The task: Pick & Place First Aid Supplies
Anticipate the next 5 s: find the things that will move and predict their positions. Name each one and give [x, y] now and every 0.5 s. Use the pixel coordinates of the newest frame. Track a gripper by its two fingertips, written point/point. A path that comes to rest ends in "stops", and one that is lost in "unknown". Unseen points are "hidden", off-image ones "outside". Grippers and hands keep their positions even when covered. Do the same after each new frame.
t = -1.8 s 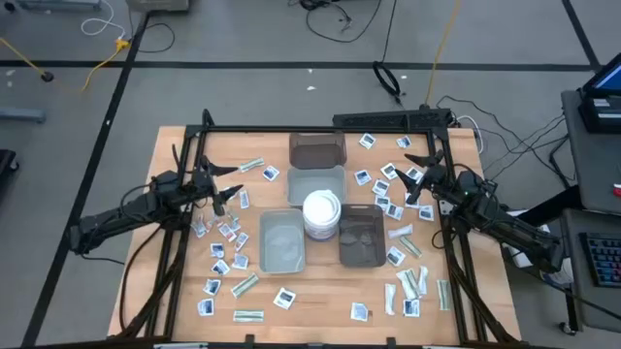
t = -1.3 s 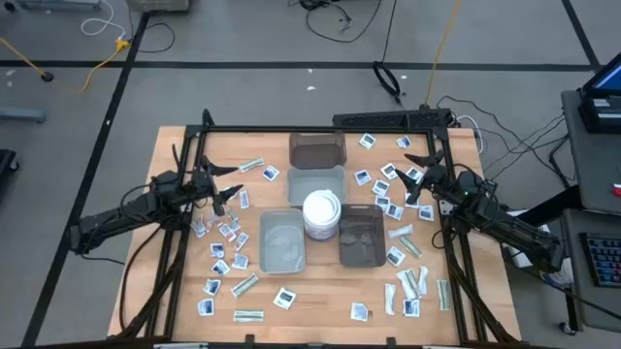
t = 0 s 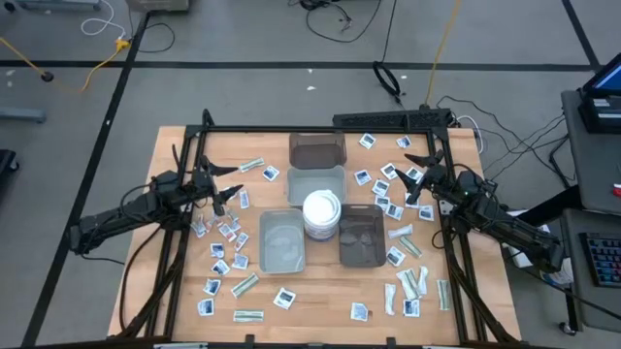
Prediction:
robot's left gripper: [238, 169]/[243, 185] [238, 168]/[243, 185] [238, 168]/[243, 184] [234, 164]/[239, 180] [227, 158]/[233, 172] [236, 164]/[245, 173] [232, 195]/[245, 199] [228, 229]/[242, 233] [218, 239]/[234, 244] [221, 234]/[236, 241] [226, 237]/[240, 244]

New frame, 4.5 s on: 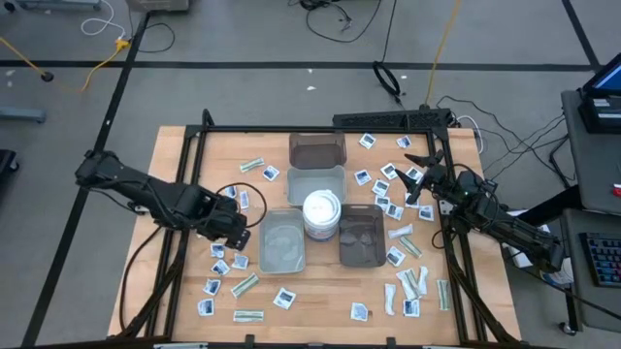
robot's left gripper: [221, 234]/[236, 241] [226, 237]/[240, 244] [230, 240]/[244, 247] [234, 242]/[247, 249] [237, 247]/[237, 248] [237, 249]/[238, 250] [219, 239]/[219, 239] [217, 238]/[217, 238] [248, 237]/[248, 237] [276, 243]/[276, 243] [273, 242]/[276, 243]

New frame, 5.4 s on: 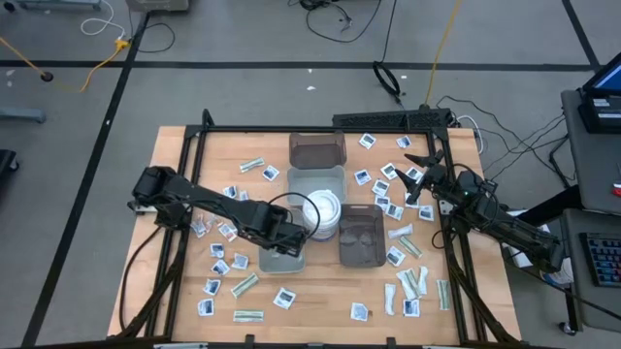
robot's left gripper: [269, 240]/[281, 245] [262, 233]/[274, 236] [242, 229]/[253, 231] [231, 223]/[243, 225] [233, 197]/[244, 197] [234, 193]/[246, 192] [239, 201]/[250, 201] [242, 200]/[249, 199] [247, 202]/[251, 202] [250, 202]/[251, 202] [241, 203]/[241, 203]

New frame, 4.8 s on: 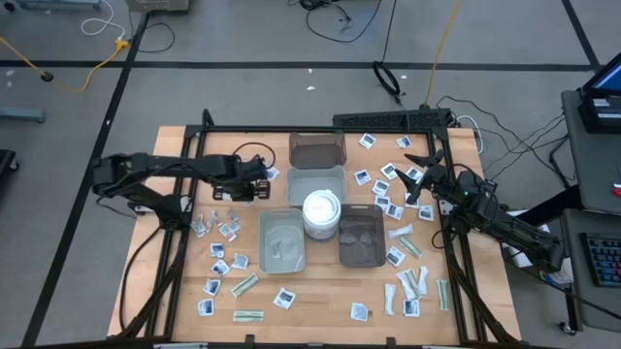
small white ointment packet: [246, 198] hidden hidden hidden hidden hidden hidden hidden [283, 241] stops
robot's left gripper: [249, 199]/[249, 199] [236, 206]/[236, 206] [242, 207]/[242, 207] [265, 212]/[265, 212] [272, 228]/[272, 228] [277, 240]/[277, 240] [276, 238]/[280, 244] [275, 232]/[284, 242] [266, 224]/[276, 229] [248, 228]/[259, 231] [230, 231]/[240, 231]

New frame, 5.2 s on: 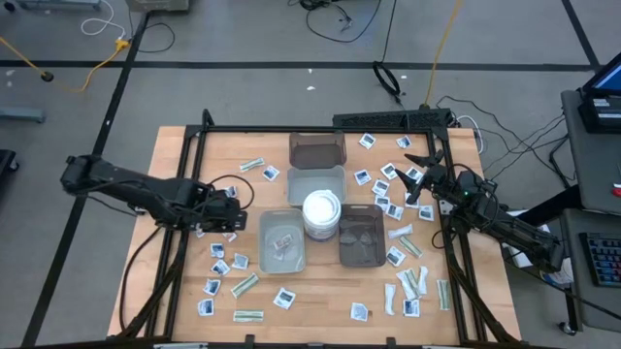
robot's left gripper: [225, 231]/[234, 231] [216, 234]/[226, 234] [223, 234]/[233, 234] [225, 236]/[234, 236] [228, 236]/[229, 236] [222, 231]/[222, 231] [223, 228]/[224, 228] [249, 229]/[249, 229] [273, 227]/[274, 228] [281, 242]/[282, 242] [280, 243]/[283, 244]

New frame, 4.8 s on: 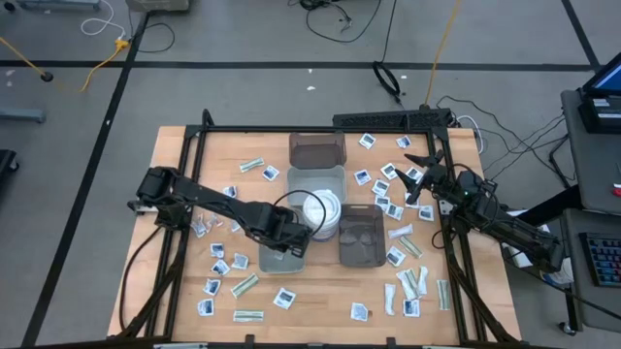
robot's left gripper: [281, 243]/[282, 243] [278, 242]/[285, 245] [277, 233]/[287, 236] [269, 231]/[278, 233] [243, 227]/[252, 227] [228, 223]/[237, 222] [224, 227]/[233, 226] [228, 226]/[238, 225] [233, 226]/[238, 226] [235, 231]/[236, 231] [228, 230]/[229, 230]

